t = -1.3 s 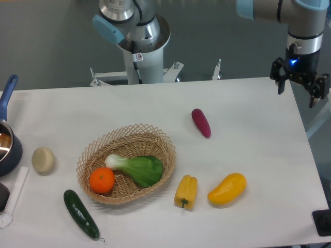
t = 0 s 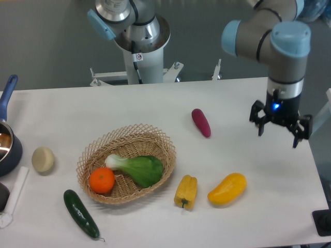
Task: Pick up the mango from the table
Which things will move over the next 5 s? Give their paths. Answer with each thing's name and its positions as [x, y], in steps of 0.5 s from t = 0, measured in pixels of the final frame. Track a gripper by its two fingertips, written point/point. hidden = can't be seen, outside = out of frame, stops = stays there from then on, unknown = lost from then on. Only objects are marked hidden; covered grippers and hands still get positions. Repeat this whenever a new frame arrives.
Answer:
gripper: [294, 145]/[262, 135] [279, 177]/[248, 166] [270, 191]/[242, 177] [253, 192]/[228, 177] [246, 192]/[223, 174] [245, 193]/[222, 175] [245, 194]/[223, 176] [247, 193]/[225, 176] [241, 197]/[220, 179] [238, 195]/[222, 182] [240, 196]/[228, 187]

